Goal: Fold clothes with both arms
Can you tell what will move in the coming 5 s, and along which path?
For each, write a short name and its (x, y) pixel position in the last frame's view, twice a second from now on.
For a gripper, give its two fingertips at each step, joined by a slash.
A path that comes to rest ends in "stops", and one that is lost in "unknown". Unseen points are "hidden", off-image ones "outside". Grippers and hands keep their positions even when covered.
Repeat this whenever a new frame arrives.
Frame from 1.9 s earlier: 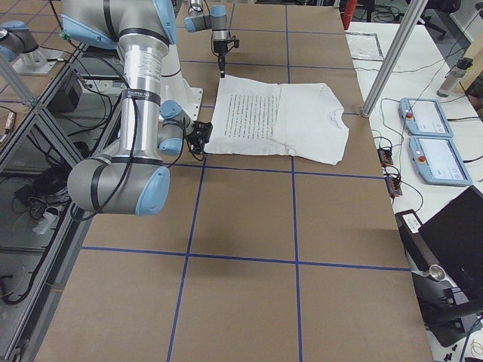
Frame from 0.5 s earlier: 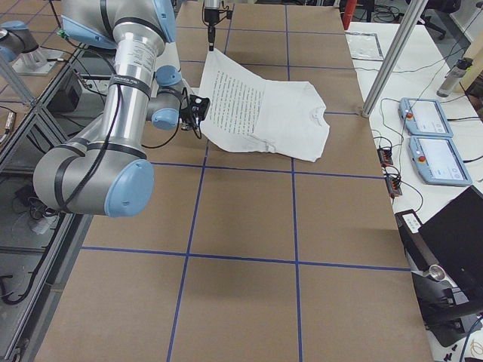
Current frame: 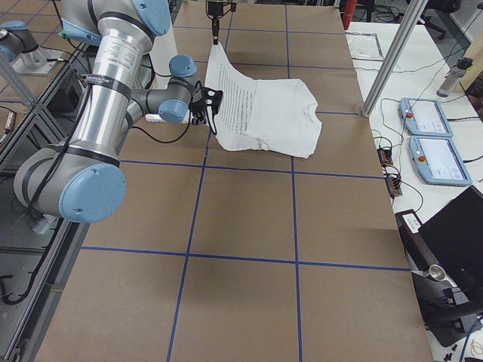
white printed T-shirt: (260, 113) (271, 115) (281, 117) (284, 118) stops
robot's left gripper: (227, 46)/(227, 47) (259, 41)/(259, 41) (277, 46)/(277, 46) (293, 56)/(293, 56) (302, 68)/(302, 69) (303, 73)/(303, 73) (302, 70)/(302, 73) (286, 65)/(284, 71) (266, 73)/(264, 79) (261, 77)/(258, 82) (260, 78)/(259, 83)
robot's right gripper: (217, 123)/(217, 123) (257, 104)/(257, 105) (284, 102)/(284, 103) (302, 109)/(302, 109) (312, 127)/(312, 127) (311, 136)/(311, 136) (311, 133)/(312, 137) (311, 127)/(313, 139) stops

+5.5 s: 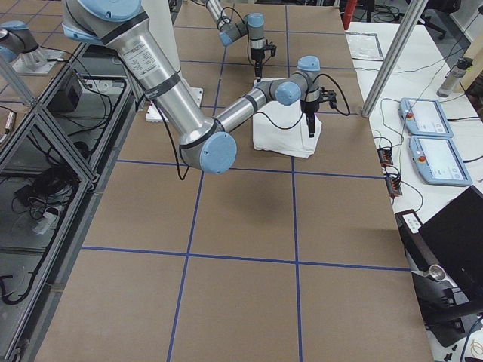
white printed T-shirt: (286, 118) (286, 118) (286, 117) (280, 111) (284, 93) (293, 86) (300, 81) stops
robot's left gripper: (260, 80)/(259, 84) (258, 82)/(257, 85) (257, 83)/(257, 84) (261, 74)/(261, 74) (290, 55)/(290, 55) (314, 50)/(314, 50) (319, 44)/(318, 49) (317, 39)/(314, 47) stops
robot's right gripper: (309, 124)/(311, 137) (309, 126)/(311, 139) (309, 126)/(311, 139) (309, 125)/(311, 138) (306, 122)/(308, 135) (303, 118)/(305, 131) (303, 105)/(304, 118) (306, 94)/(307, 107) (304, 95)/(304, 105) (303, 98)/(303, 104) (303, 99)/(304, 104)

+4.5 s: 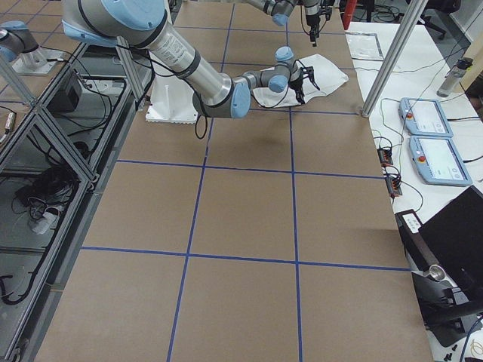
white printed T-shirt: (300, 81) (300, 81) (300, 81) (299, 82) (298, 83) (295, 86) (288, 95) (281, 104) (276, 110) stops
robot's right gripper: (303, 98)/(303, 104) (303, 99)/(304, 104) (302, 100)/(303, 104) (301, 101)/(302, 104) (301, 100)/(302, 101) (289, 105)/(289, 105) (269, 118)/(269, 119) (258, 123)/(258, 124) (263, 112)/(264, 121) (264, 107)/(266, 117) (252, 105)/(254, 115)

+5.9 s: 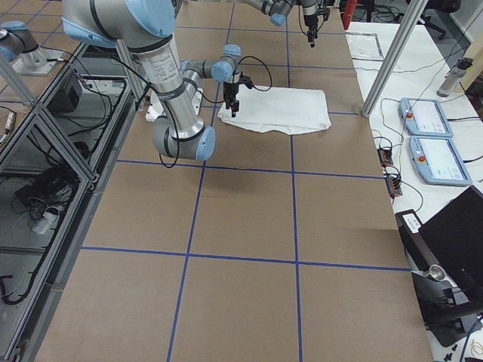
robot's left gripper: (315, 40)/(312, 48) (315, 39)/(312, 48) (315, 39)/(312, 48) (316, 39)/(312, 48) (315, 39)/(312, 48) (315, 39)/(312, 47) (295, 45)/(293, 50) (266, 59)/(266, 63) (242, 78)/(243, 81) (236, 83)/(237, 86) (233, 85)/(234, 88)
robot's right gripper: (228, 109)/(234, 117) (227, 113)/(231, 118) (228, 114)/(229, 115) (225, 117)/(225, 117) (220, 123)/(220, 123) (222, 115)/(227, 122) (231, 102)/(235, 114) (232, 103)/(231, 118) (230, 104)/(227, 120) stops

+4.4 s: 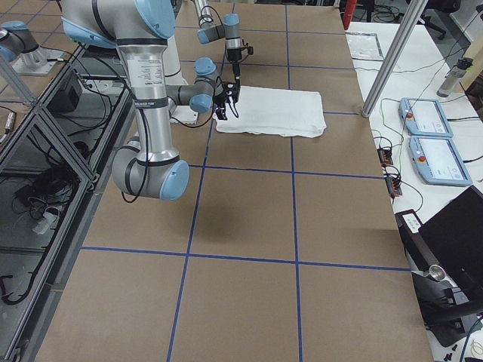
robot's left gripper: (237, 82)/(238, 85) (234, 84)/(235, 87) (232, 86)/(232, 90) (230, 89)/(230, 91) stops
robot's right gripper: (229, 104)/(226, 119) (228, 104)/(226, 119) (228, 104)/(225, 119) (228, 104)/(225, 119) (226, 104)/(222, 120) (224, 109)/(213, 121) (226, 113)/(213, 122) (227, 114)/(214, 123) (227, 114)/(214, 122) (226, 117)/(216, 123) (224, 118)/(218, 121)

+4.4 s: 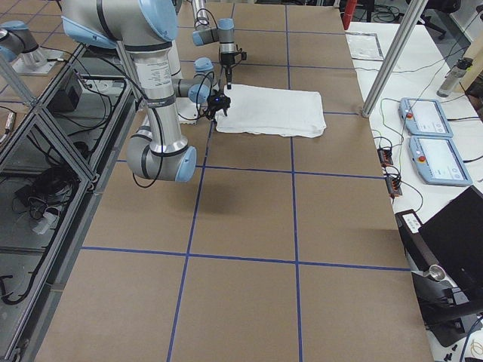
white printed T-shirt: (271, 112) (271, 111) (271, 111) (262, 108) (255, 105) (262, 108) (267, 109) (272, 110) stops
robot's left gripper: (229, 90)/(229, 90) (229, 90)/(229, 90) (229, 90)/(229, 90) (227, 84)/(227, 84) (218, 68)/(218, 68) (238, 67)/(239, 67) (268, 73)/(268, 73) (284, 83)/(284, 83) (288, 81)/(288, 85) (293, 65)/(290, 71) (293, 63)/(291, 69)
robot's right gripper: (226, 116)/(215, 123) (224, 118)/(217, 122) (221, 119)/(220, 119) (217, 111)/(217, 112) (214, 97)/(214, 97) (233, 95)/(233, 96) (259, 99)/(259, 99) (276, 108)/(276, 109) (285, 108)/(281, 113) (281, 98)/(275, 109) (285, 107)/(279, 116)

